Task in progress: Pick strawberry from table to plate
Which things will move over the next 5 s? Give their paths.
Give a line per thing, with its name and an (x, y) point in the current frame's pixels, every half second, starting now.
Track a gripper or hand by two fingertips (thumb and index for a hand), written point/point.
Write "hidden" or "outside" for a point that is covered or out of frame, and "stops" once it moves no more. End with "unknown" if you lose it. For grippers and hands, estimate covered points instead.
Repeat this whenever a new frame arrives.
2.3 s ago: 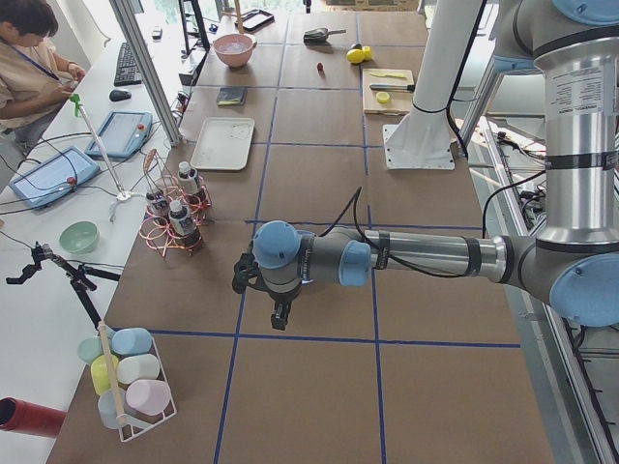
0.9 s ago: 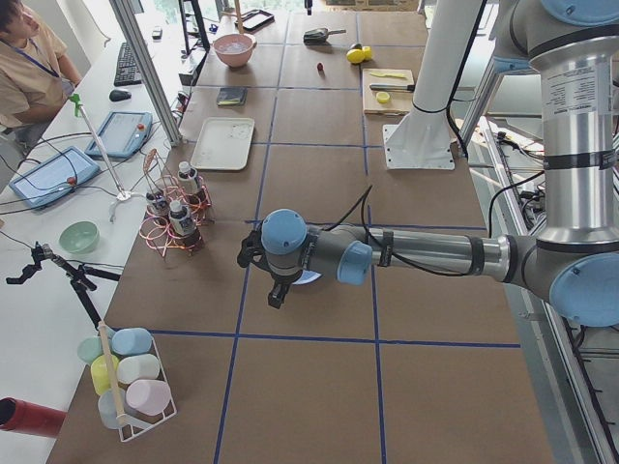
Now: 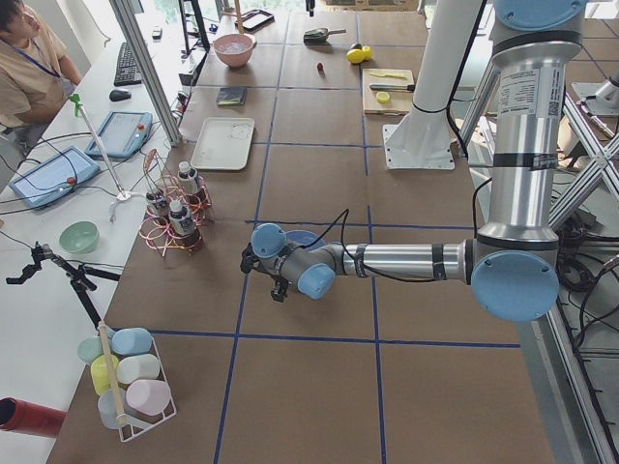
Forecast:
blue plate: (301, 257) (300, 254) (300, 252) (301, 242) (305, 192) (310, 142) (313, 138) stops
hand on the right: (70, 84)/(69, 91) (70, 84)/(69, 91) (70, 85)/(69, 92) (70, 86)/(68, 92) (66, 90)/(64, 97) (62, 94)/(60, 102) (62, 96)/(59, 104) (62, 97)/(59, 104) (61, 97)/(58, 104) (58, 99)/(55, 107) (55, 101)/(52, 110)
robot's left gripper: (284, 295)/(293, 270) (287, 295)/(294, 273) (288, 289)/(293, 276) (289, 271)/(290, 270) (287, 211)/(287, 210) (310, 161)/(310, 160) (318, 157)/(318, 156) (318, 159)/(318, 158) (317, 160)/(316, 149) (317, 157)/(315, 141) (317, 157)/(315, 141)
robot's right gripper: (312, 22)/(309, 17) (313, 23)/(310, 18) (313, 23)/(309, 18) (313, 22)/(309, 18) (313, 22)/(309, 19) (313, 23)/(309, 20) (314, 25)/(309, 22) (314, 27)/(309, 24) (313, 37)/(309, 32) (318, 63)/(318, 56) (322, 74)/(321, 65)

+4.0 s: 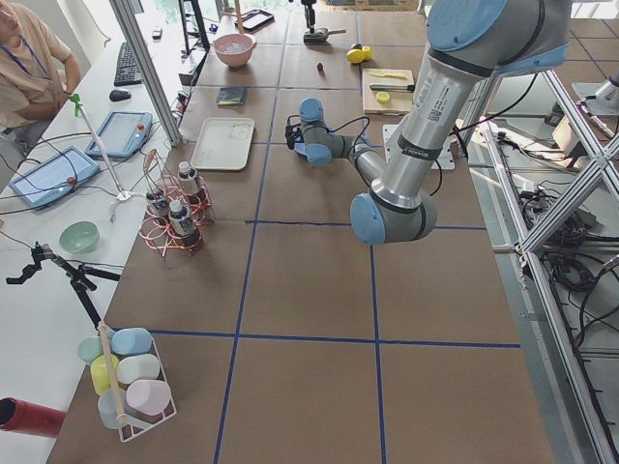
red strawberry: (320, 67) (320, 67) (320, 67) (320, 67) (320, 67) (321, 72) (323, 85) (324, 92) hidden hidden hidden
hand on the left: (58, 104)/(59, 109) (54, 104)/(56, 109) (51, 103)/(53, 109) (47, 102)/(50, 108) (48, 102)/(51, 108) (50, 102)/(53, 108) (53, 102)/(55, 108) (55, 102)/(57, 107) (55, 102)/(57, 107) (55, 102)/(57, 107) (61, 90)/(64, 94)
robot's right gripper: (313, 37)/(309, 32) (318, 63)/(318, 56) (322, 74)/(321, 65) (321, 75)/(320, 67) (319, 76)/(319, 69) (319, 74)/(319, 71) (317, 82)/(317, 80) (331, 118)/(331, 116) (324, 137)/(325, 134) (314, 143)/(315, 139) (311, 145)/(312, 141)

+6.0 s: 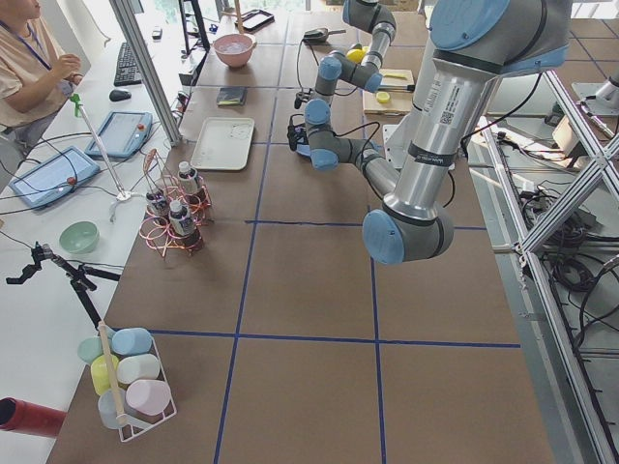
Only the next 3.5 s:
hand on the left: (75, 60)/(80, 64) (96, 73)/(102, 77) (116, 85)/(123, 90) (108, 85)/(115, 91) (89, 80)/(95, 86) (69, 75)/(74, 82) (61, 98)/(66, 102) (54, 112)/(58, 116)
hand on the right: (71, 76)/(74, 82) (71, 78)/(74, 84) (71, 81)/(74, 86) (71, 81)/(74, 87) (71, 81)/(72, 88) (71, 80)/(71, 89) (69, 83)/(68, 91) (68, 86)/(67, 94)
robot's left gripper: (319, 163)/(317, 145) (317, 171)/(317, 153) (309, 206)/(313, 187) (290, 264)/(304, 242) (282, 318)/(299, 290) (294, 327)/(305, 294) (297, 329)/(306, 296) (298, 330)/(307, 297)
robot's right gripper: (311, 147)/(313, 138) (312, 127)/(316, 117) (313, 77)/(313, 68) (314, 38)/(310, 30) (317, 19)/(312, 12) (314, 13)/(310, 6) stops

